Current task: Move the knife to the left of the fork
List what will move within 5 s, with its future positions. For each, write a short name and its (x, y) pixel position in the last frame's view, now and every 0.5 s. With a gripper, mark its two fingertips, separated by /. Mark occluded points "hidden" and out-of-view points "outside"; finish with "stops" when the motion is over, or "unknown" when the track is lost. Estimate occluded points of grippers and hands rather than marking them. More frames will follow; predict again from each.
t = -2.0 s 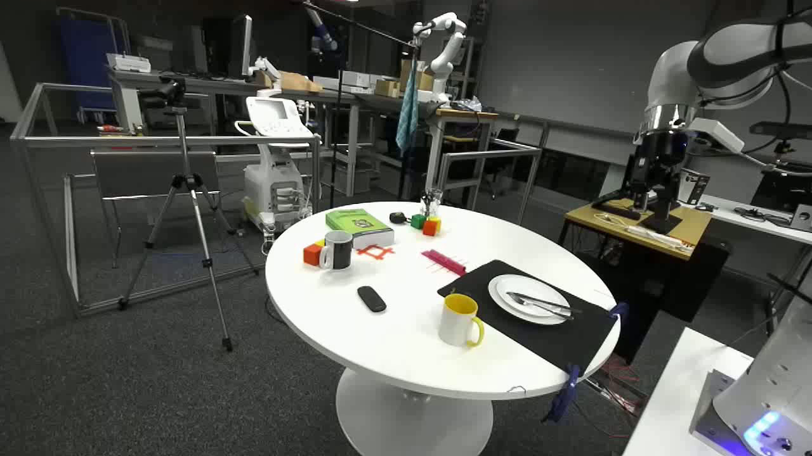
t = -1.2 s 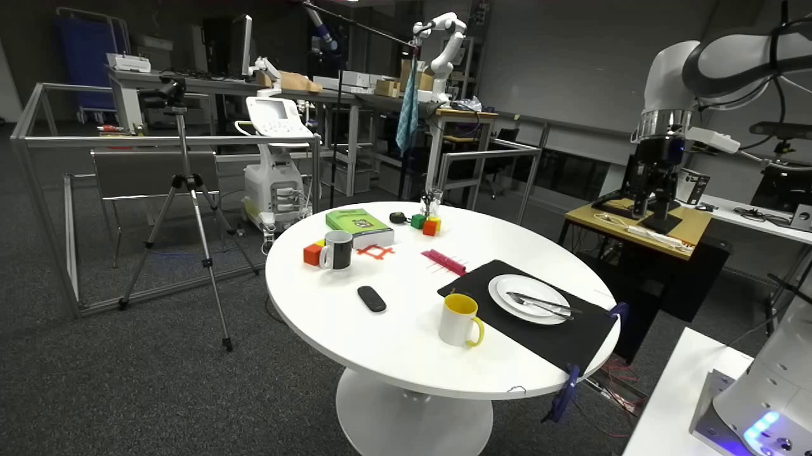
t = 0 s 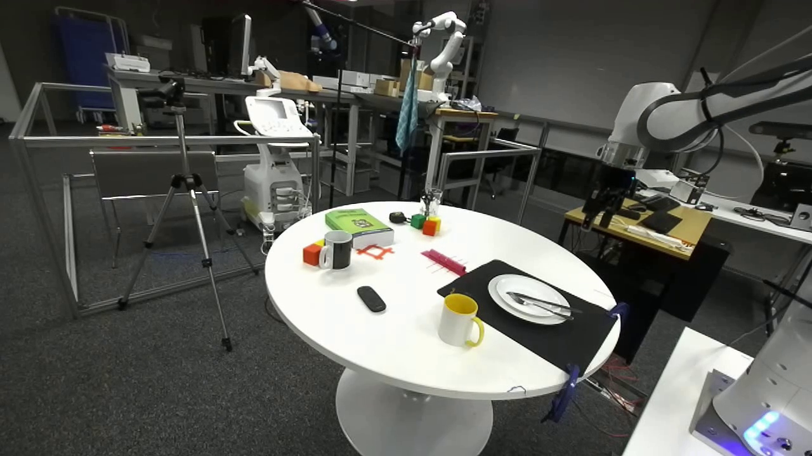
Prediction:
gripper: (602, 227)/(585, 231) (599, 226)/(584, 232) (582, 227)/(571, 239) (577, 240)/(572, 255) (577, 244)/(574, 259) (574, 247)/(575, 265) (566, 264)/(574, 283) (562, 279)/(574, 298) (563, 281)/(564, 300) (567, 285)/(566, 303) (564, 291)/(562, 308)

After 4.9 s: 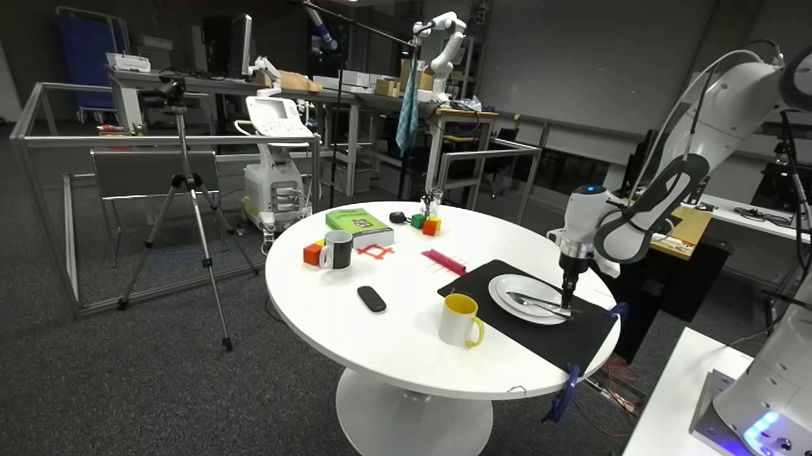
gripper: (566, 290)/(563, 308) (562, 293)/(560, 309) (560, 294)/(557, 309) (556, 300)/(555, 306) (555, 302)/(555, 305) (553, 297)/(553, 300) (550, 301)/(549, 304) (552, 307)/(550, 310) (553, 308)/(552, 310) (550, 311)/(549, 313) (547, 312)/(546, 314)

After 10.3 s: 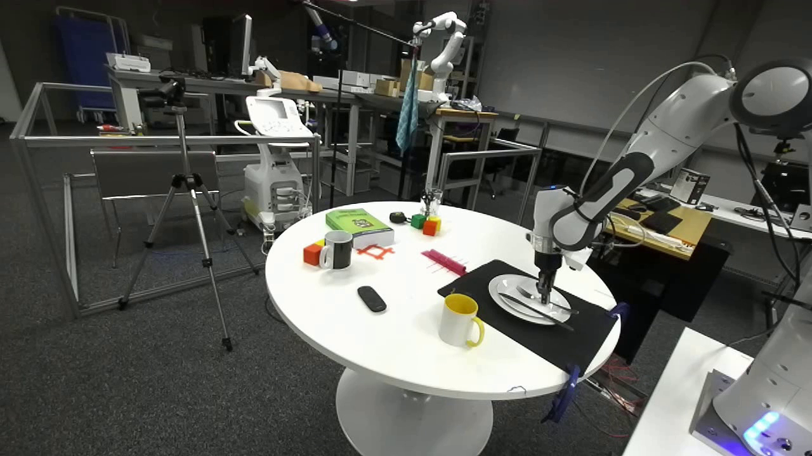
gripper: (545, 303)/(544, 304) (547, 300)/(543, 306) (549, 294)/(541, 306) (546, 290)/(538, 303) (545, 294)/(537, 307) (543, 295)/(536, 307) (542, 296)/(535, 309) stops

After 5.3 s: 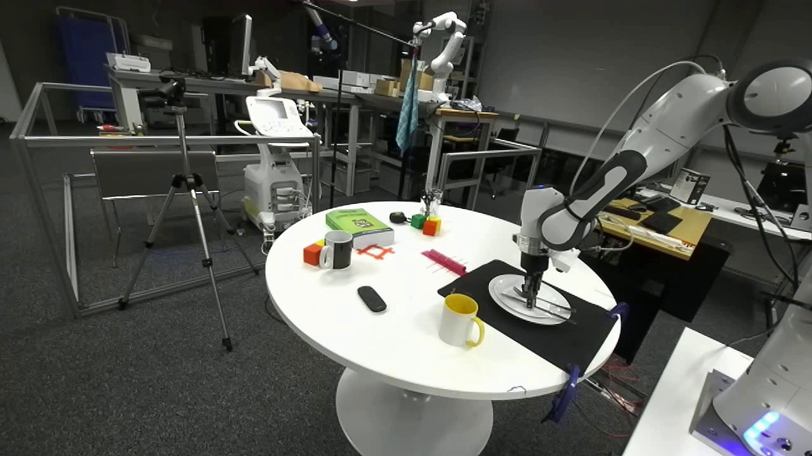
gripper: (531, 306)/(529, 308) (534, 305)/(532, 307) (536, 302)/(532, 309) (538, 297)/(530, 310) stops

